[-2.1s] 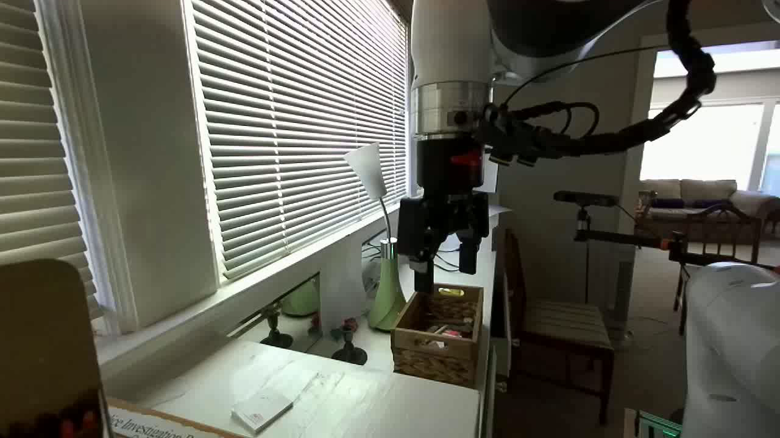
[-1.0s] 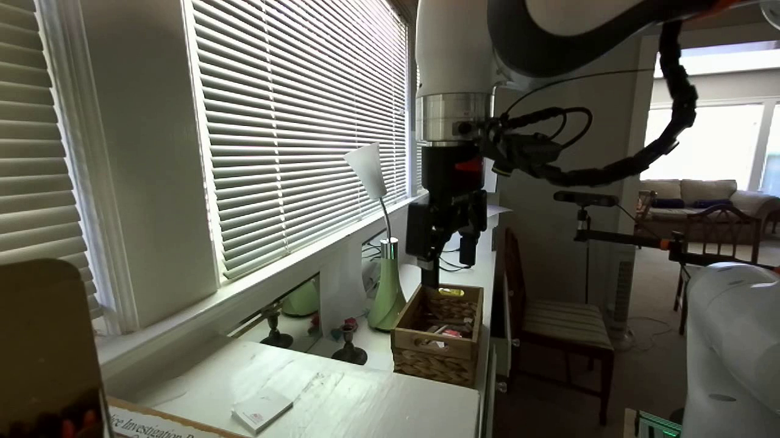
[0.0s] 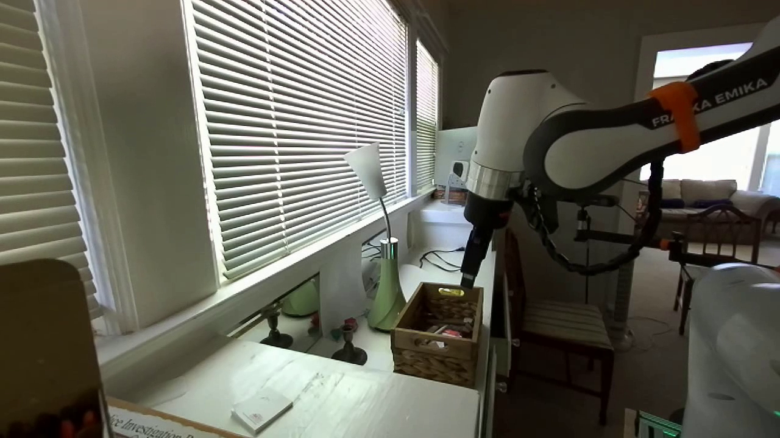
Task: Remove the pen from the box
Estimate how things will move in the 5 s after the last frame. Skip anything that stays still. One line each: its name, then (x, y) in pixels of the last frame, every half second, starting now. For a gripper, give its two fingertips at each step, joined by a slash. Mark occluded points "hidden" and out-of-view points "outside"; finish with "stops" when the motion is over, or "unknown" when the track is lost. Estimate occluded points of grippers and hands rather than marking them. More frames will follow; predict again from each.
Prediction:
gripper: (475, 260)/(467, 285) (481, 250)/(472, 275) (475, 225)/(474, 252) (471, 227)/(472, 254) (463, 239)/(470, 264) (450, 256)/(458, 279) (439, 275)/(446, 296) (433, 287)/(437, 301) (426, 293)/(431, 309) (425, 309)/(430, 322) (428, 320)/(432, 330)

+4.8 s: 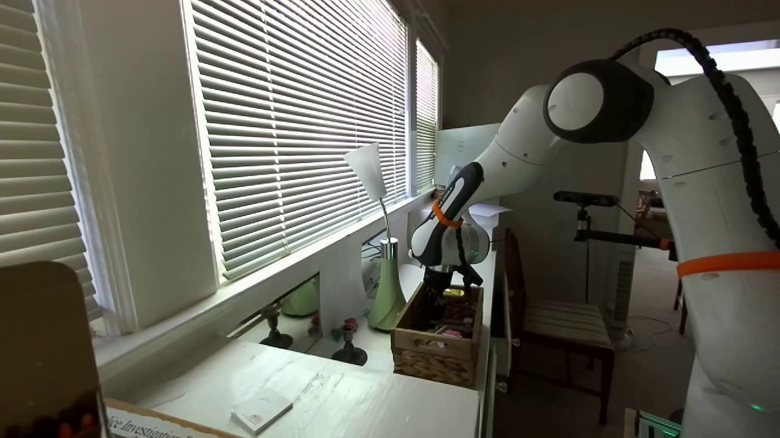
dark pen: hidden hidden (450, 320) (457, 299) (465, 275) (489, 264) (491, 250) (485, 246) (472, 245) (459, 245) (442, 263)
gripper: (426, 317)/(431, 328) (431, 324)/(433, 329) (432, 321)/(433, 323) (437, 298)/(437, 300) (443, 273)/(443, 274) (473, 263)/(473, 265) (473, 246)/(473, 248) (470, 242)/(471, 245) (463, 234)/(463, 236) (443, 239)/(442, 241) (427, 256)/(427, 258)

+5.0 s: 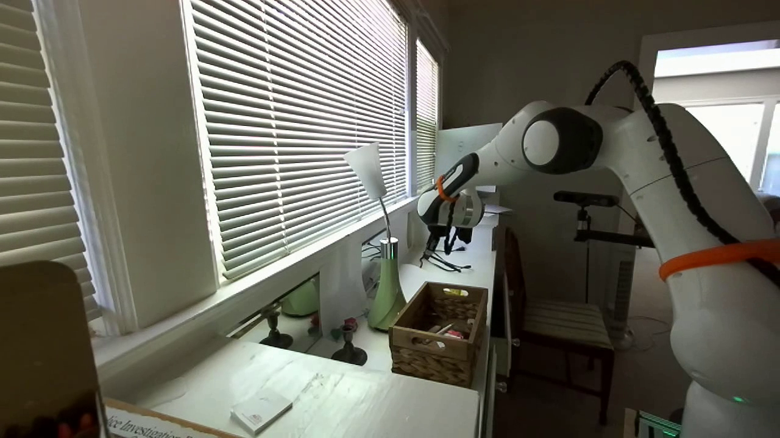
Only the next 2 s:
gripper: (427, 256)/(427, 258) (425, 267)/(424, 269) (431, 258)/(430, 265) (446, 238)/(441, 250) (458, 219)/(446, 227)

